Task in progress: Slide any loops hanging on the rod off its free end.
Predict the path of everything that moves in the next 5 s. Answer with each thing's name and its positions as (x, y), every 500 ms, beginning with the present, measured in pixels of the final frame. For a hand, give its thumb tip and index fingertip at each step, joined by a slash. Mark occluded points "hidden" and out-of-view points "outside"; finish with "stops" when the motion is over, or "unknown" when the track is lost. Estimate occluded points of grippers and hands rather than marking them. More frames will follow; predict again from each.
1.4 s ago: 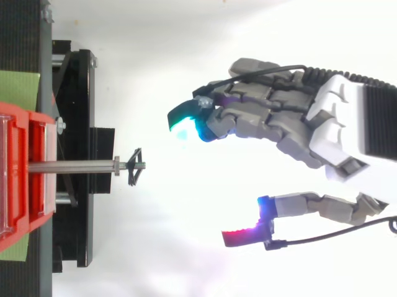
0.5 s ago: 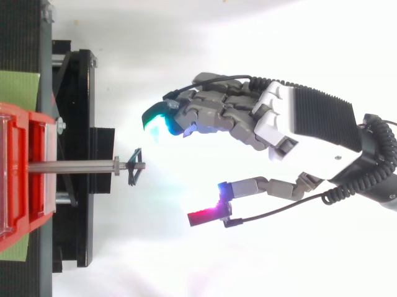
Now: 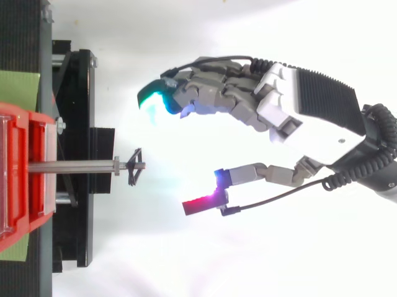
robot hand: (185, 199)/(146, 114) (178, 201)/(139, 121) (171, 203)/(131, 128) (164, 205)/(123, 135) (153, 220)/(107, 145) (151, 214)/(105, 140) (139, 212)/(96, 139) (132, 214)/(91, 141) (144, 209)/(105, 140) (149, 207)/(112, 138) (145, 215)/(106, 148)

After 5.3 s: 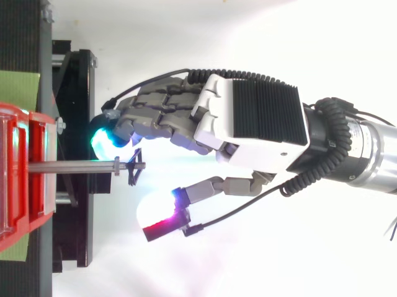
black rectangular loop: (135, 166) (135, 168) (135, 169) (135, 169) (135, 169) (135, 169) (137, 172) (142, 178) (146, 175) (160, 170) (185, 161)
black rectangular loop: (135, 167) (135, 168) (135, 169) (135, 169) (135, 169) (135, 169) (137, 172) (142, 178) (146, 175) (160, 170) (185, 161)
black rectangular loop: (136, 166) (136, 168) (136, 169) (136, 169) (136, 169) (136, 169) (138, 172) (143, 178) (147, 175) (162, 170) (186, 161)
threaded metal rod: (87, 166) (87, 167) (87, 168) (87, 168) (87, 168) (87, 168) (87, 170) (86, 175) (86, 175) (89, 173) (91, 172)
robot hand: (142, 222)/(100, 156) (140, 223)/(98, 157) (138, 223)/(97, 156) (139, 214)/(100, 149) (141, 206)/(102, 145) (141, 207)/(101, 151) (142, 208)/(106, 165) (140, 202)/(119, 177) (144, 196)/(125, 173) (162, 189)/(144, 167) (186, 182)/(170, 160)

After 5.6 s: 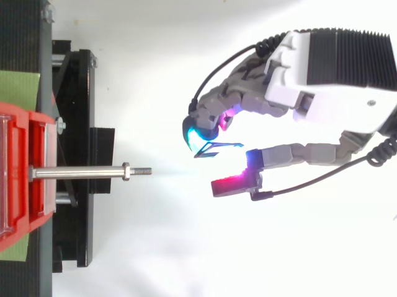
black rectangular loop: (217, 149) (225, 140) (234, 132) (242, 123) (249, 125) (260, 128) (264, 129) (269, 130) (274, 133) (279, 136) (280, 134)
black rectangular loop: (218, 149) (227, 140) (235, 131) (243, 123) (250, 124) (261, 127) (265, 128) (270, 130) (275, 131) (280, 133) (281, 131)
black rectangular loop: (219, 150) (227, 141) (236, 133) (244, 124) (251, 126) (261, 128) (265, 130) (270, 131) (276, 134) (281, 138) (282, 136)
robot hand: (213, 175)/(199, 152) (218, 169)/(207, 151) (223, 162)/(215, 149) (228, 156)/(223, 147) (239, 152)/(230, 141) (252, 153)/(240, 138) (254, 155)/(241, 139) (253, 157)/(246, 144) (258, 160)/(250, 146) (266, 164)/(254, 147) (267, 160)/(257, 147)

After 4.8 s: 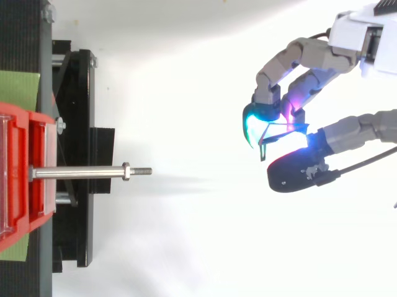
black rectangular loop: (282, 137) (277, 128) (275, 129) (276, 130) (279, 134) (281, 139) (280, 142) (266, 152) (227, 165) (219, 167) (219, 167)
black rectangular loop: (283, 134) (278, 127) (277, 127) (277, 129) (280, 133) (281, 137) (280, 139) (283, 145) (283, 150) (283, 151) (283, 147)
black rectangular loop: (283, 140) (279, 130) (277, 132) (277, 132) (280, 135) (281, 139) (280, 141) (283, 146) (283, 149) (283, 148) (283, 145)
robot hand: (270, 166)/(256, 147) (263, 150)/(260, 147) (264, 155)/(261, 146) (263, 152)/(262, 145) (266, 156)/(262, 146) (269, 161)/(262, 148) (267, 158)/(262, 148) (271, 164)/(262, 149) (272, 166)/(263, 150) (272, 166)/(264, 151) (268, 161)/(265, 152)

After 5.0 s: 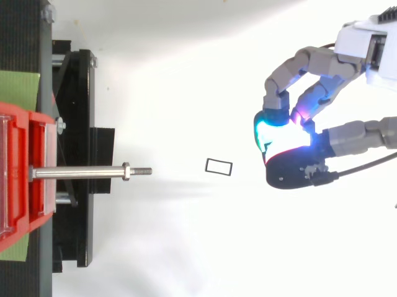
robot hand: (268, 161)/(265, 152) (269, 163)/(265, 153) (272, 169)/(266, 154) (276, 175)/(266, 155) (267, 160)/(266, 154) (270, 166)/(266, 155) (272, 172)/(266, 155) (267, 162)/(265, 154) (269, 164)/(266, 154) (269, 164)/(268, 154) (271, 171)/(269, 156)

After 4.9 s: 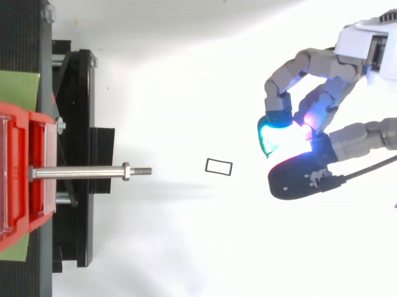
robot hand: (271, 171)/(269, 156) (270, 170)/(269, 157) (270, 170)/(269, 157) (273, 176)/(269, 158) (267, 163)/(269, 156) (269, 166)/(269, 157) (275, 178)/(269, 159) (262, 158)/(267, 158) (272, 174)/(266, 160) (275, 179)/(267, 160) (272, 173)/(269, 159)

